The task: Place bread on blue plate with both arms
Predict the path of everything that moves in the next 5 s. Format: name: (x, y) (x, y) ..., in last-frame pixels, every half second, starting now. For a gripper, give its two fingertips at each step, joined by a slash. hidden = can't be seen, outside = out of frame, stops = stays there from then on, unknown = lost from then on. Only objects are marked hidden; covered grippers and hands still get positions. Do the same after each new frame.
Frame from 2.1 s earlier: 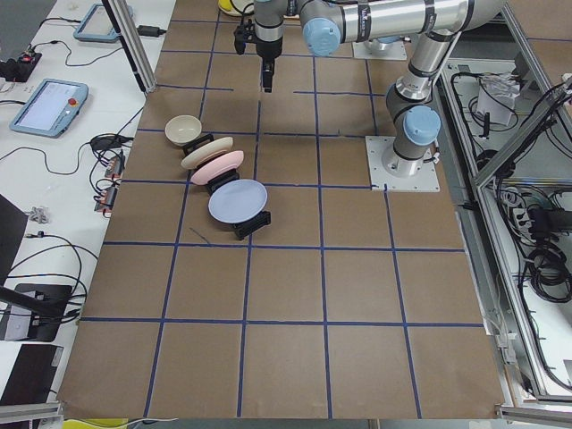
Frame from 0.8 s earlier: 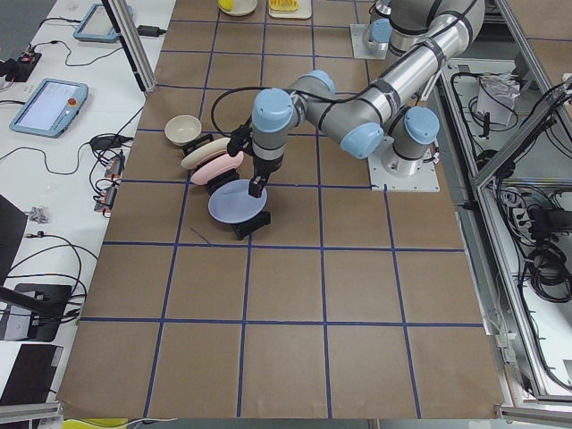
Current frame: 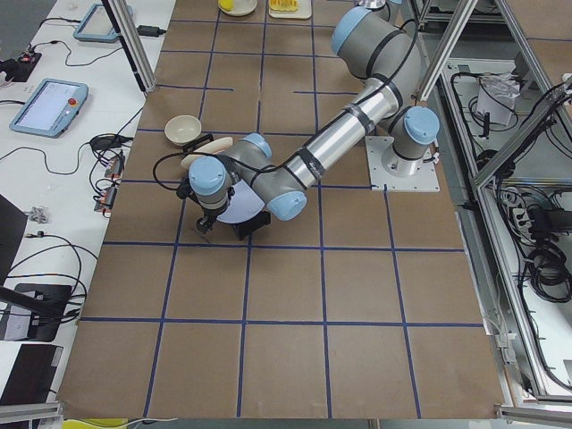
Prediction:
blue plate: (238, 201) (238, 201) (238, 197) (238, 190) (238, 184) (243, 156) (251, 123) (253, 94) (253, 81) (253, 86) (254, 90)
left gripper: (200, 232)/(206, 227) (204, 236)/(209, 230) (207, 230)/(211, 226) (208, 219)/(212, 216) (210, 209)/(213, 206) (220, 178)/(221, 175) (232, 143)/(231, 139) (241, 110)/(240, 107) (248, 94)/(246, 91) (252, 93)/(251, 90) (257, 92)/(256, 89)

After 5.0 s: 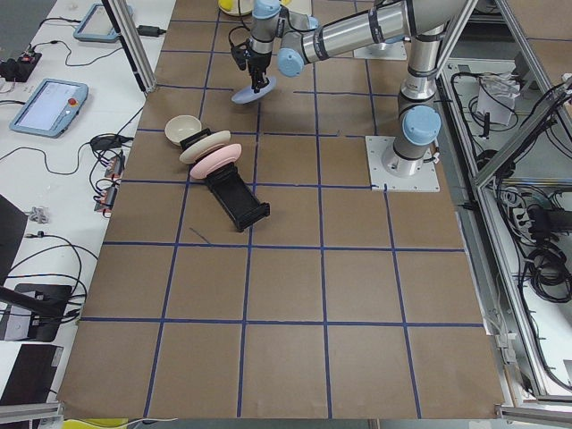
blue plate: (254, 90) (255, 96) (256, 102) stops
left gripper: (257, 92)/(256, 88) (252, 102)/(251, 98) (246, 112)/(246, 108) (243, 121)/(243, 117) (244, 129)/(242, 124) (244, 136)/(241, 131) stops
right gripper: outside outside outside (273, 47)/(273, 42) (270, 75)/(270, 69) (266, 103)/(266, 96) (260, 92)/(260, 85) (248, 56)/(248, 50) (237, 22)/(237, 17) (235, 15)/(235, 11) outside

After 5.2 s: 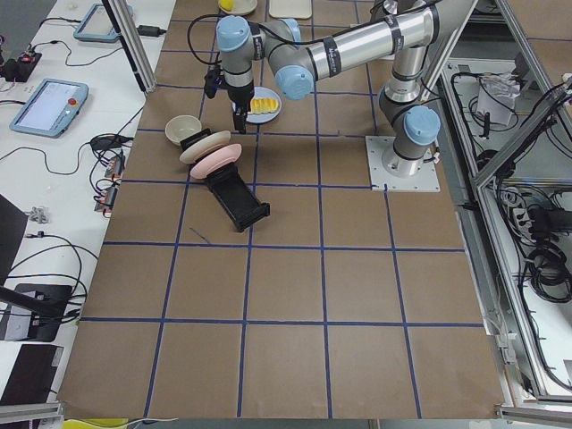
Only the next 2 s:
left gripper: (242, 134)/(240, 130) (249, 123)/(247, 118) (256, 111)/(255, 106) (262, 100)/(262, 95) (263, 100)/(263, 95)

